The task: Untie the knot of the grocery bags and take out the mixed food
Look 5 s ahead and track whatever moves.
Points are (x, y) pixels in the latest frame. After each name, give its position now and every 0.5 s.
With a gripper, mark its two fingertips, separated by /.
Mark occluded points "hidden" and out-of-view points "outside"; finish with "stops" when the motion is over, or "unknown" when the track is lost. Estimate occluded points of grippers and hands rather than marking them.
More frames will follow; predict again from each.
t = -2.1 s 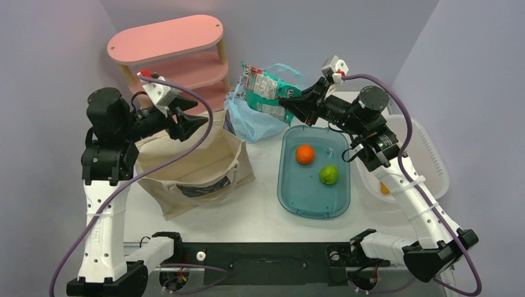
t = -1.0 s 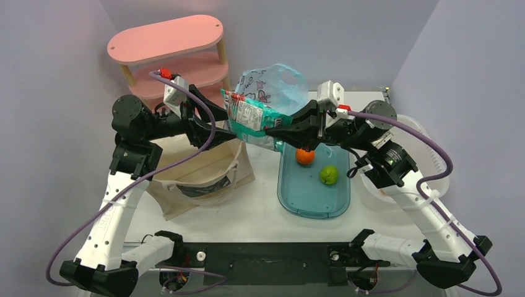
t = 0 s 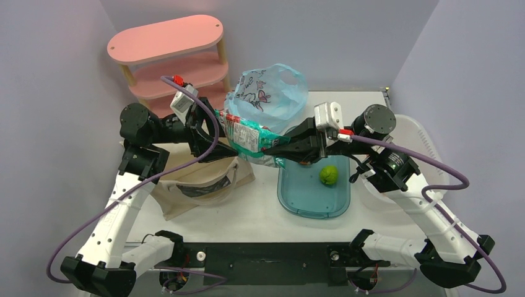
teal snack packet: (252, 139) (223, 117) (193, 95) hidden (164, 90) (164, 88) (165, 84) (166, 80) stops
robot's left gripper: (241, 134)/(238, 151) (233, 141)/(232, 144) (191, 92)/(194, 95) (160, 111)/(163, 114) (158, 97)/(161, 100) (158, 88)/(160, 90) (161, 84)/(165, 89) (164, 89)/(171, 99) (163, 84)/(166, 89) (169, 88)/(176, 100) (174, 90)/(187, 104)
robot's right gripper: (264, 150)/(264, 146) (267, 135)/(267, 131) (275, 129)/(286, 99) (276, 126)/(289, 99) (276, 128)/(290, 103) (277, 130)/(291, 105) (281, 132)/(296, 107) (281, 133)/(296, 108) (282, 132)/(297, 107) (281, 132)/(296, 108) (275, 121)/(292, 103)

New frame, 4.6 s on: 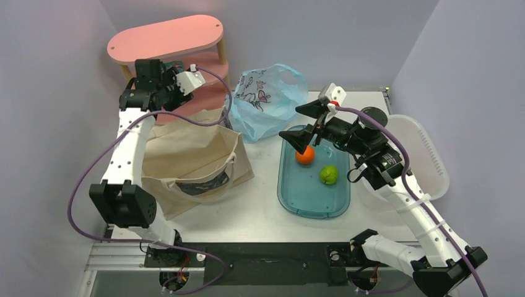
light blue plastic bag: (265, 102) (265, 102) (265, 102) (264, 95) (267, 68) (272, 69) (277, 103) (280, 145) (278, 164) (278, 170) (283, 141)
robot's left gripper: (169, 86)/(177, 100) (178, 97)/(193, 109) (185, 111)/(201, 122) (187, 117)/(203, 130) (193, 103)/(210, 117) (211, 82)/(226, 103) (199, 65)/(218, 77) (206, 72)/(221, 77) (230, 96)/(242, 101) (250, 121)/(262, 128) (259, 127)/(260, 128)
robot's right gripper: (280, 132)/(295, 108) (274, 121)/(290, 104) (267, 134)/(276, 112) (269, 112)/(269, 110) (289, 63)/(290, 62) (290, 56)/(291, 55) (285, 92)/(286, 90) (277, 138)/(277, 135) (281, 175)/(281, 173) (285, 178)/(285, 176) (294, 183)/(295, 168)

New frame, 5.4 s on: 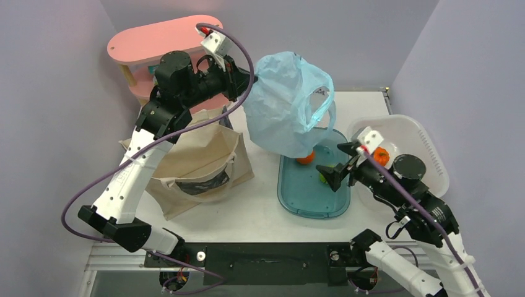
light blue plastic bag: (288, 104) (281, 94) (276, 95) (277, 107) (286, 129) (284, 133) (291, 144) (299, 157) (306, 172) (294, 166) (278, 151)
robot's left gripper: (256, 76)/(258, 77) (258, 70)/(260, 72) (240, 60)/(242, 61) (242, 64)/(244, 65) (273, 83)/(274, 85) (285, 97)/(285, 100) (224, 78)/(231, 93) (271, 129)/(268, 147) (292, 156)/(291, 160) (296, 142)/(297, 145) (293, 115)/(297, 138)
robot's right gripper: (316, 164)/(336, 145) (310, 118)/(328, 115) (319, 121)/(320, 121) (320, 110)/(338, 97) (278, 116)/(296, 83) (275, 100)/(276, 98) (291, 130)/(291, 127) (289, 158)/(289, 155) (284, 168)/(284, 166) (289, 168)/(293, 134) (282, 132)/(283, 130)

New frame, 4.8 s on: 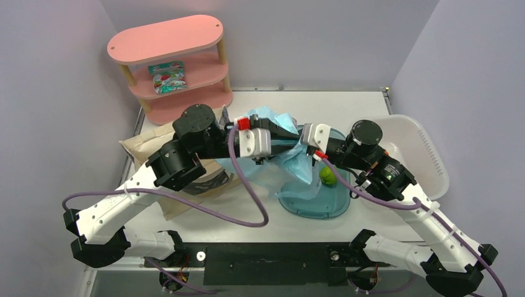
light blue plastic bag: (277, 153) (281, 146) (284, 144) (283, 158) (274, 155) (261, 139) (237, 137) (208, 140) (202, 149) (204, 159) (205, 167)
robot's left gripper: (305, 140)/(305, 148) (247, 90)/(257, 109) (234, 101)/(247, 137) (265, 126)/(268, 164) (279, 120)/(285, 160) (265, 125)/(266, 127) (212, 91)/(214, 93) (193, 126)/(195, 127) (201, 163)/(203, 164) (193, 175)/(194, 176) (180, 171)/(188, 180)
robot's right gripper: (274, 143)/(276, 135) (300, 125)/(301, 122) (289, 134)/(290, 131) (277, 149)/(277, 147) (252, 143)/(253, 140) (259, 138)/(266, 118) (284, 131)/(301, 103) (283, 137)/(299, 110) (281, 139)/(296, 112) stops

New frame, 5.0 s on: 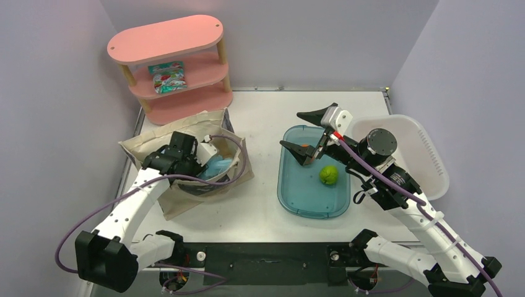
light blue plastic bag: (205, 167) (197, 158) (193, 154) (190, 158) (184, 164) (173, 161) (170, 159) (169, 159) (165, 159) (145, 160) (122, 159)
beige canvas tote bag: (190, 163) (191, 164) (192, 164) (189, 163) (185, 160) (171, 156) (166, 156) (167, 157) (163, 156) (144, 155) (120, 153)
robot's left gripper: (181, 170)/(189, 179) (190, 140)/(201, 151) (188, 138)/(194, 143) (197, 171)/(199, 173) (175, 167)/(177, 169) (146, 157)/(157, 165) (155, 141)/(167, 151) (161, 115)/(177, 126) (239, 139)/(247, 155) (196, 141)/(209, 149) (180, 133)/(195, 141)
robot's right gripper: (281, 140)/(296, 114) (280, 140)/(295, 115) (281, 141)/(296, 115) (281, 141)/(296, 115) (283, 141)/(298, 116) (283, 142)/(298, 117) (283, 143)/(298, 118) (283, 143)/(298, 118) (300, 127)/(320, 109) (325, 125)/(348, 112) (314, 126)/(336, 115)

